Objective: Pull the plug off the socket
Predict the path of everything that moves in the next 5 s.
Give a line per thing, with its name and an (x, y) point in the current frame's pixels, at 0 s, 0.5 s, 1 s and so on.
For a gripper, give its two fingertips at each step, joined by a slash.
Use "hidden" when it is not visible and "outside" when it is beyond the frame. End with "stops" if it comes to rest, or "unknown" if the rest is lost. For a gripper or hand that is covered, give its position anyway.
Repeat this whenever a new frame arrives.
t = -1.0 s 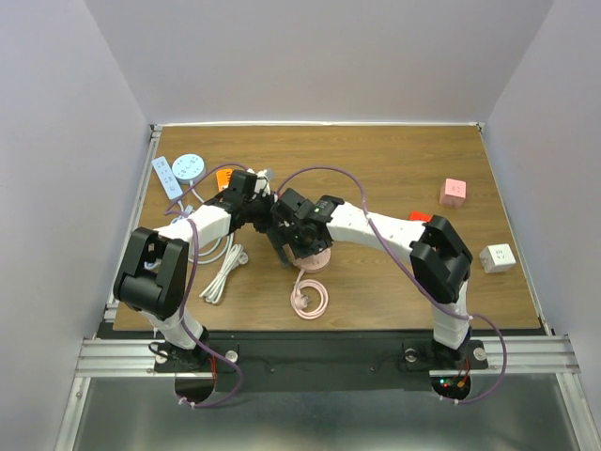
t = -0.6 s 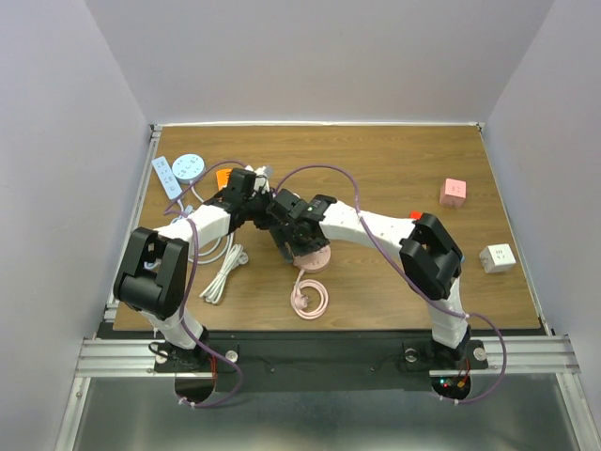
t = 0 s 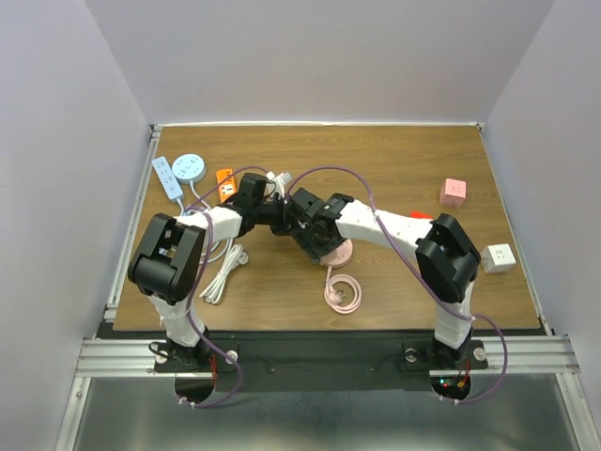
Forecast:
round pink socket with coiled cord: (335, 252) (322, 257) (315, 257) (314, 256) (318, 256) (328, 246) (326, 237) (317, 226) (314, 224) (316, 222) (316, 218)
small pale pink cube plug: hidden hidden hidden hidden hidden hidden hidden hidden hidden (317, 210) (323, 186)
robot's left gripper: (310, 232)/(310, 232) (322, 245)/(322, 245) (324, 247)/(324, 247) (324, 243)/(324, 243) (320, 245)/(320, 245) (309, 231)/(309, 231) (300, 229)/(300, 229) (297, 240)/(297, 240) (307, 249)/(307, 249) (309, 245)/(309, 245) (309, 242)/(309, 242)
robot's right gripper: (315, 260)/(332, 246) (309, 270)/(320, 253) (305, 268)/(316, 250) (304, 262)/(317, 245) (309, 253)/(324, 238) (321, 239)/(338, 226) (309, 237)/(328, 231) (297, 223)/(317, 223) (293, 222)/(313, 222) (302, 216)/(322, 217) (314, 187)/(334, 189)

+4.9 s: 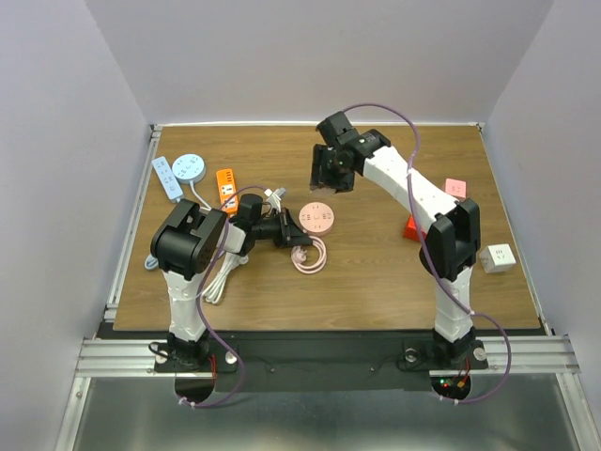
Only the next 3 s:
small pale pink cube plug: (323, 186) hidden (420, 200) (421, 205) stops
robot's left gripper: (309, 242)/(309, 242) (304, 230)/(304, 230) (306, 184)/(306, 184) (299, 190)/(306, 188) (299, 187)/(309, 185) (306, 164)/(317, 164) (274, 136)/(292, 139)
robot's right gripper: (312, 188)/(332, 190) (372, 191)/(393, 196) (414, 195)/(432, 203) (410, 192)/(437, 204) (406, 160)/(434, 173) (394, 177)/(418, 187) (400, 181)/(424, 191)

